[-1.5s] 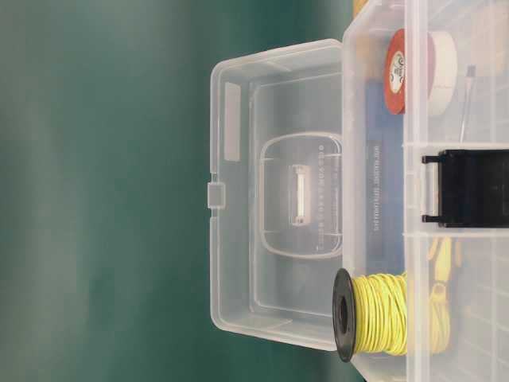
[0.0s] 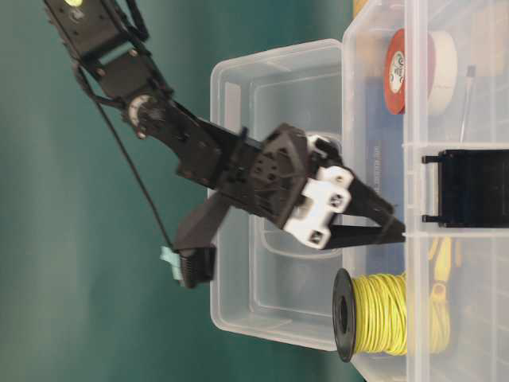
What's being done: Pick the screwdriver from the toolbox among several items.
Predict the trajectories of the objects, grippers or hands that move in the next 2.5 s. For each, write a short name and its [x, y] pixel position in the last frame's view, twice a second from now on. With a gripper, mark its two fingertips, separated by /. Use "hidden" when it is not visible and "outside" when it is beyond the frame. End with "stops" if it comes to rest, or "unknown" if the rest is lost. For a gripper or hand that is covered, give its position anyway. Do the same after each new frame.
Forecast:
yellow and black screwdriver: [453, 199] [448, 200] [380, 193] [278, 188] [503, 328] hidden
robot gripper: [408, 237]/[402, 228] [455, 228]/[447, 219] [395, 224]/[388, 212] [287, 231]/[291, 213] outside outside

